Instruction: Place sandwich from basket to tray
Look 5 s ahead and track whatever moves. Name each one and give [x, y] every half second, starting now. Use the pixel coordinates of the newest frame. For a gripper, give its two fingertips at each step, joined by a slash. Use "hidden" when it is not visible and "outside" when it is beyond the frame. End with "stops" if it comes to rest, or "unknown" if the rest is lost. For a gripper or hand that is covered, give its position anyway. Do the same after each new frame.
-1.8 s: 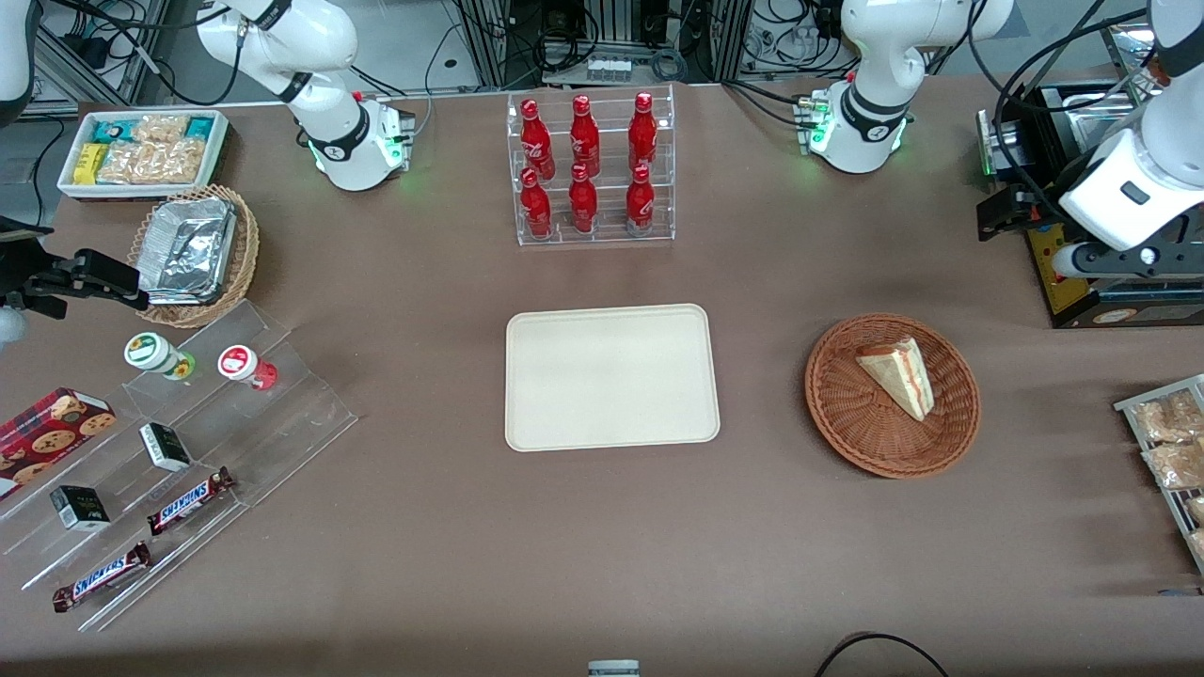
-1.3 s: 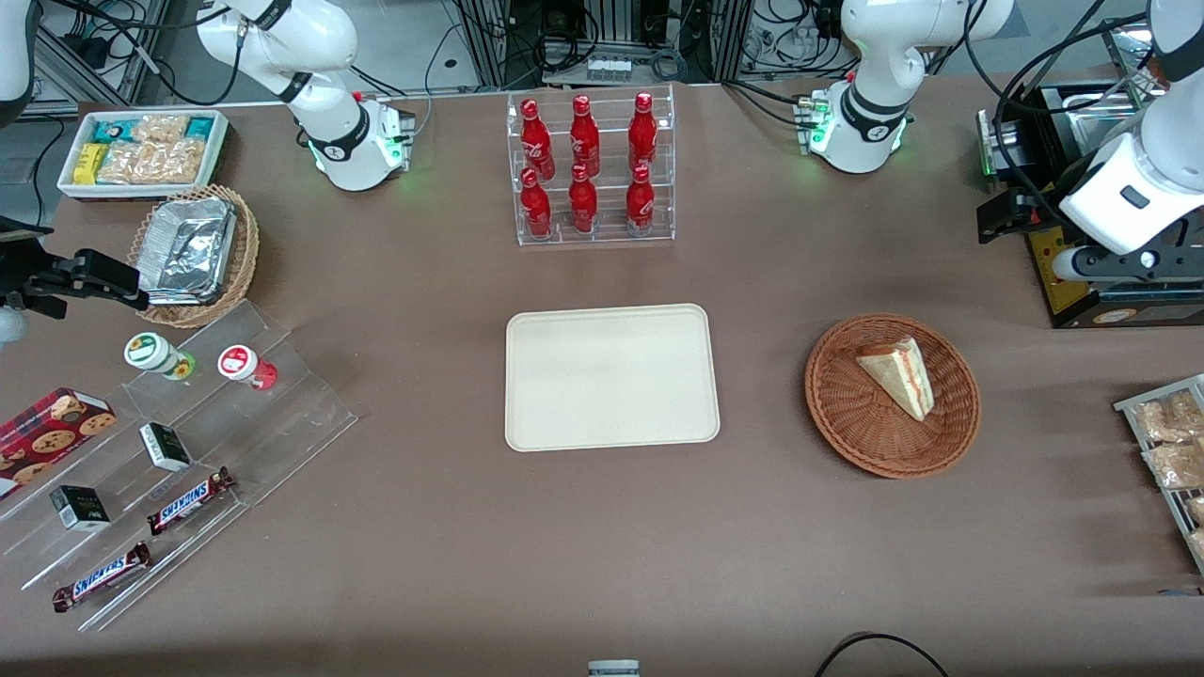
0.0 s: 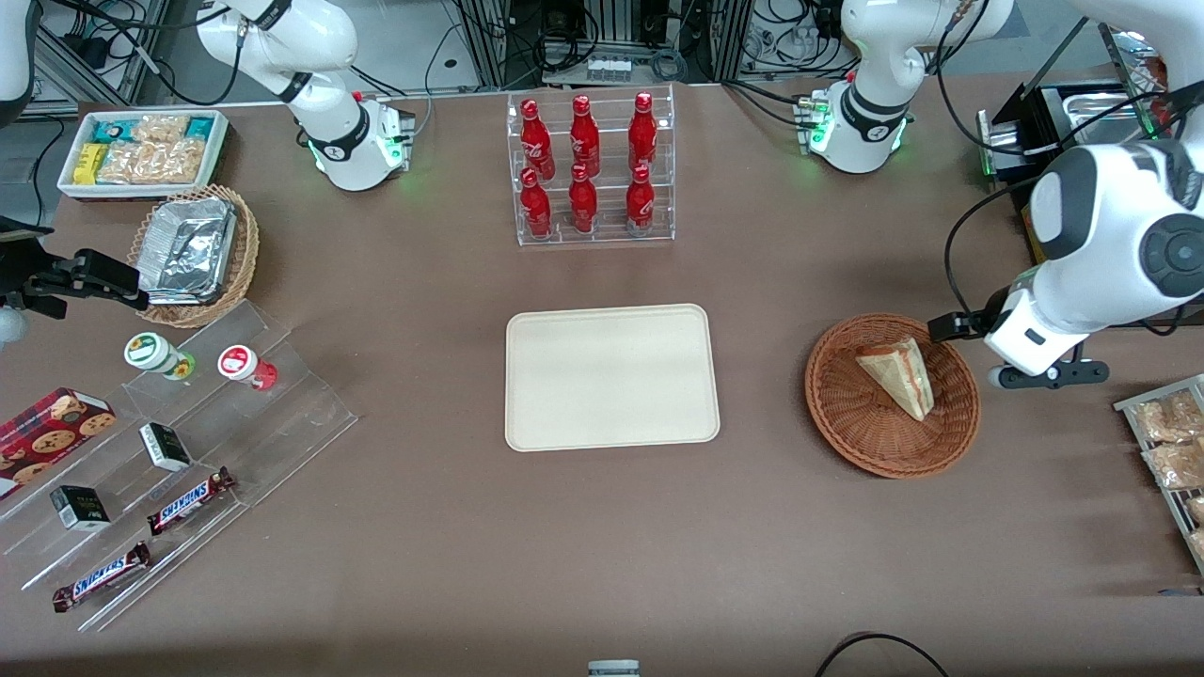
triangular sandwich: [901, 374] [901, 374] [901, 375] [901, 375] [901, 376] [901, 378] [904, 378] [903, 379] [867, 381] [783, 381] [698, 377]
gripper: [936, 337]/[997, 332] [921, 359]/[973, 341] [909, 367]/[955, 341] [896, 368]/[941, 343] [889, 369]/[931, 344] [886, 367]/[920, 345] [893, 361]/[905, 353] [904, 358]/[910, 354] [861, 360]/[868, 356] [773, 352]/[782, 349] [680, 347]/[688, 345]

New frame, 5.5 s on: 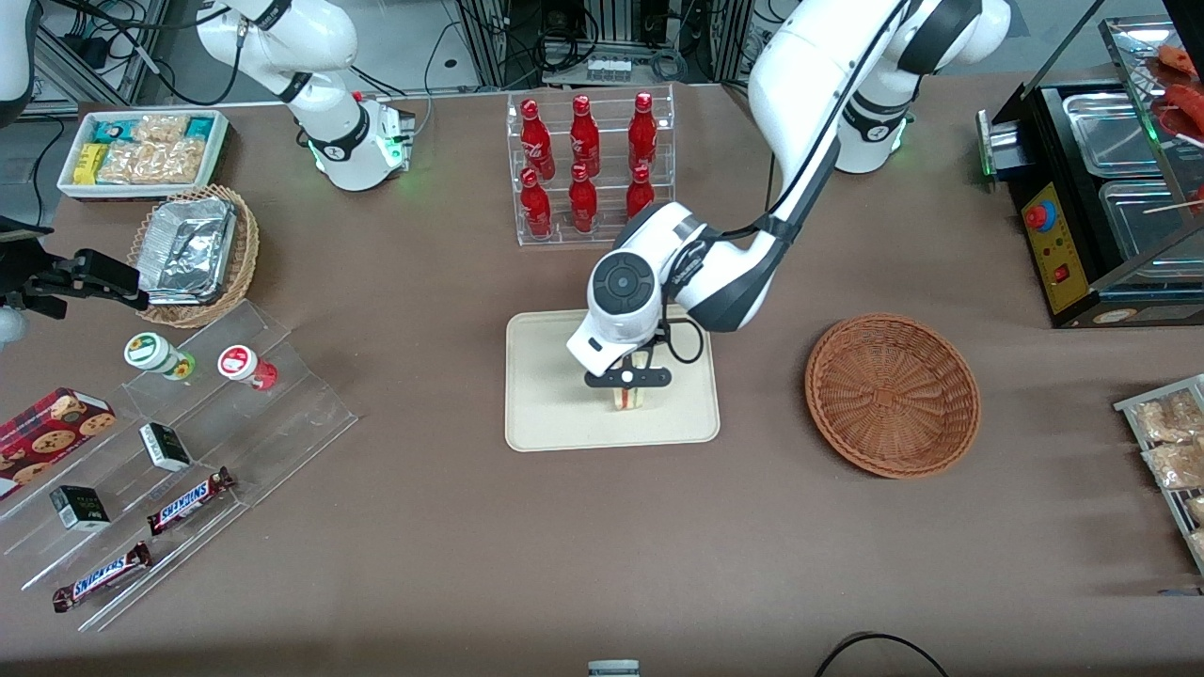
gripper: [626, 345]/[634, 345] [604, 343]/[612, 343] [604, 352]/[612, 351] [602, 353]/[610, 352] [592, 355]/[619, 352] [576, 357]/[626, 352] [587, 350]/[642, 350] [682, 365]/[743, 376] [807, 363]/[872, 378] [865, 347]/[931, 360] [892, 281]/[960, 291]

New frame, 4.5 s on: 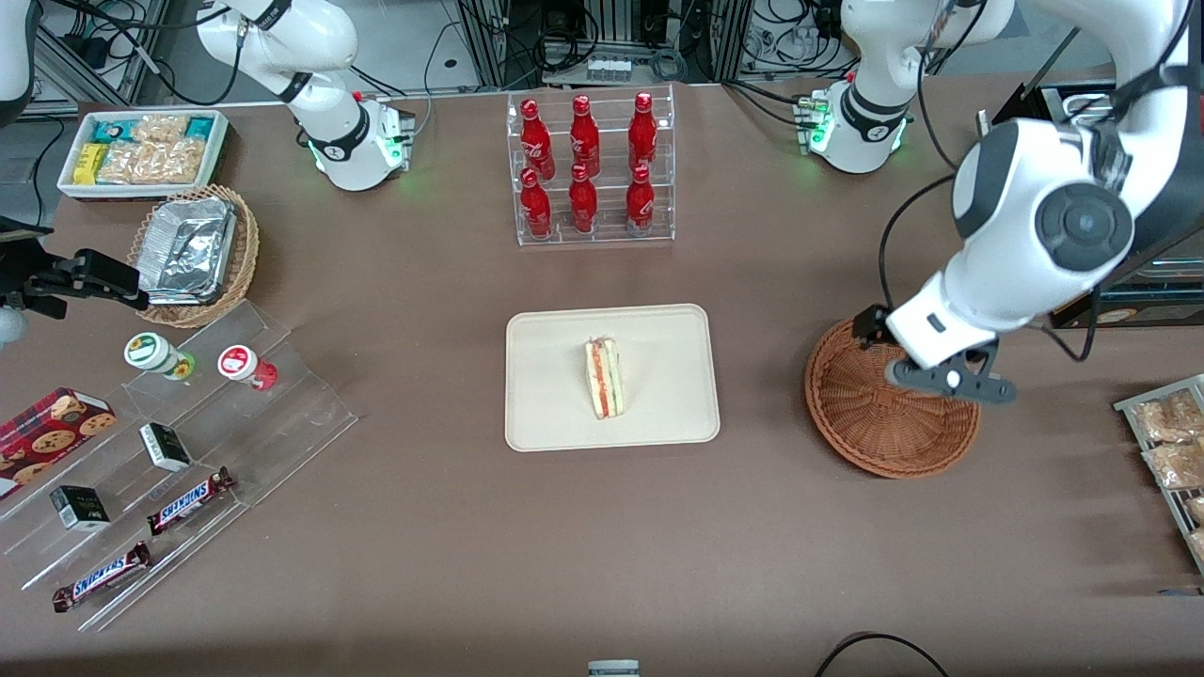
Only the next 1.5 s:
gripper: [866, 344]/[932, 357] [894, 279]/[962, 288] [939, 249]/[1011, 257] [969, 232]/[1045, 239]

